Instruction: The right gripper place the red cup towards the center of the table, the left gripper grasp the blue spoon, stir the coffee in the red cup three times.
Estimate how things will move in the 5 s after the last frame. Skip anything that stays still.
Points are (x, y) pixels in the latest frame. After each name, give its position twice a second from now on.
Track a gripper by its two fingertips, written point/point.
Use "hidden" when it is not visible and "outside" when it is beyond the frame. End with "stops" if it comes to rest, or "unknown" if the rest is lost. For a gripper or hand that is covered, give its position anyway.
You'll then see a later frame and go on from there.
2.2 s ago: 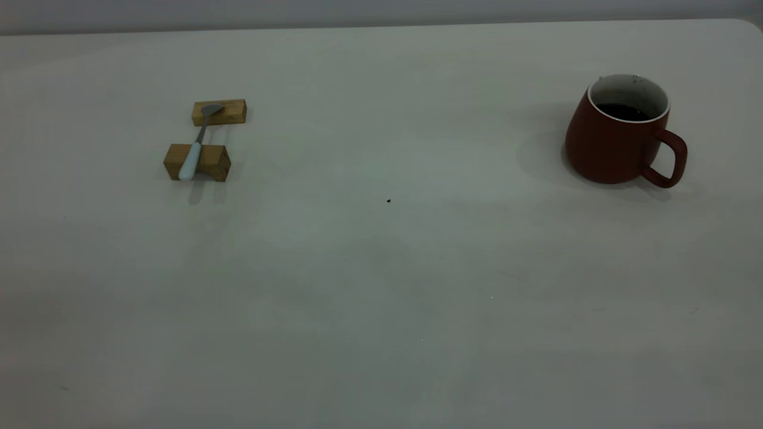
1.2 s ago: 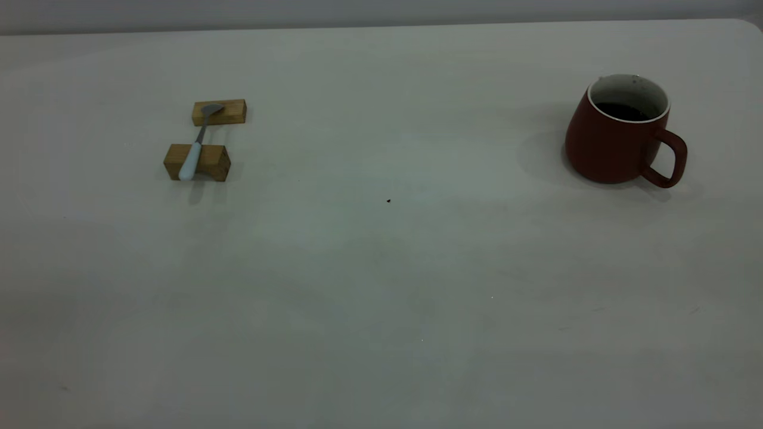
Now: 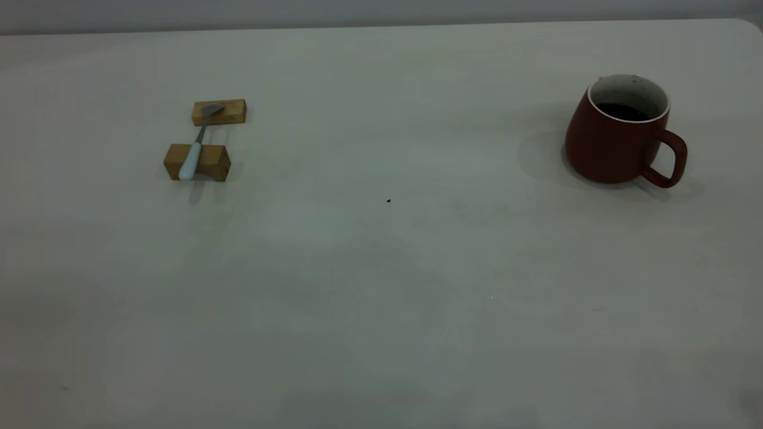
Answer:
red cup: (621, 130) (621, 130) (621, 130) (621, 130) (621, 130) (621, 130) (618, 131) (575, 140) (514, 148) (483, 148) (447, 152)
robot's right gripper: outside outside (703, 167)/(743, 140) (676, 149)/(705, 117) (658, 164)/(686, 135) (657, 166)/(676, 147) (662, 160)/(670, 152) (611, 168)/(618, 159) (543, 175)/(551, 165) (518, 169)/(526, 159) (480, 173)/(489, 163)

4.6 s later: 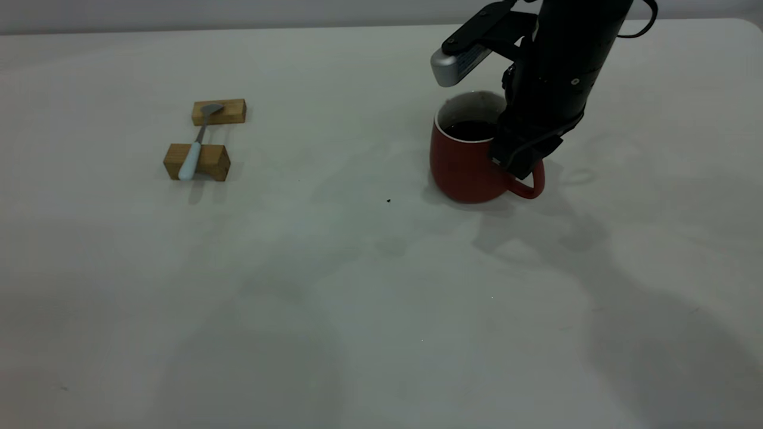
red cup: (482, 148) (443, 153) (439, 153) (434, 153) stops
robot's right gripper: (516, 170)/(524, 160) (477, 174)/(486, 164) (463, 173)/(472, 162) (468, 170)/(499, 134) outside outside outside outside outside stops

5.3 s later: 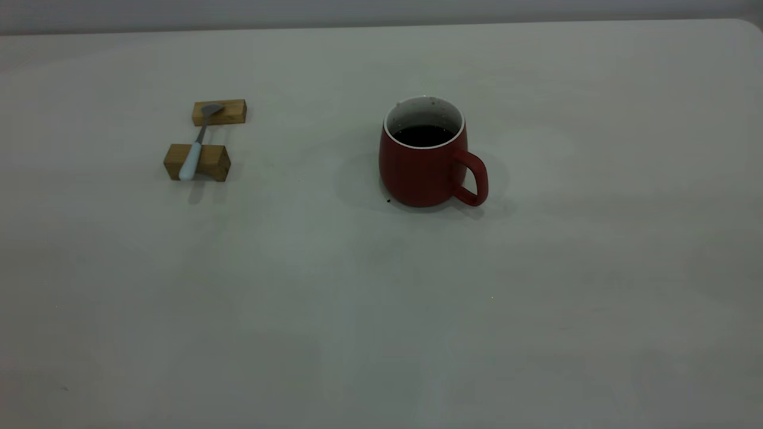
blue-handled spoon: (198, 143) (198, 143) (198, 143) (198, 143) (220, 126) (274, 85) (329, 57) (388, 72) (435, 87) (443, 102) (436, 107)
robot's left gripper: outside outside (84, 97)/(146, 94) (141, 157)/(193, 156) (175, 176)/(217, 178) (194, 162)/(208, 161) (380, 6)/outside outside (463, 67)/(464, 57) (474, 72)/(473, 62) (469, 95)/(470, 85)

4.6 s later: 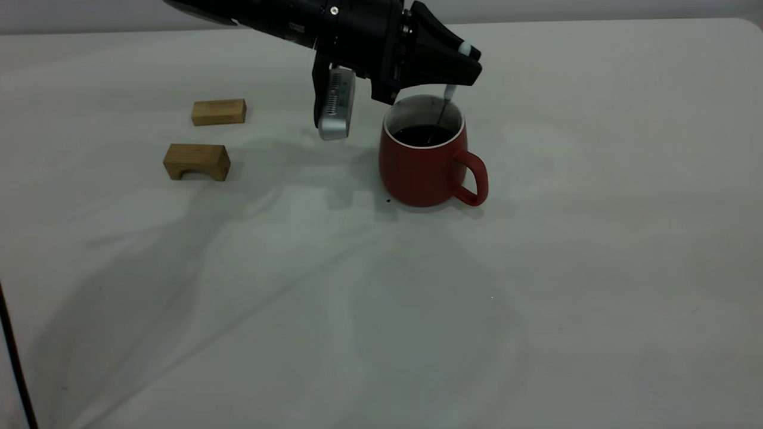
blue-handled spoon: (445, 105) (434, 107) (427, 110) (425, 115) (452, 107) (433, 120) (431, 121) (444, 122) stops
robot's left gripper: (479, 74)/(478, 64) (467, 91)/(468, 81) (478, 74)/(479, 64) (461, 96)/(463, 85) (485, 79)/(486, 68) (459, 89)/(461, 79) (467, 98)/(469, 87) (459, 116)/(470, 83) (339, 29)/outside outside outside

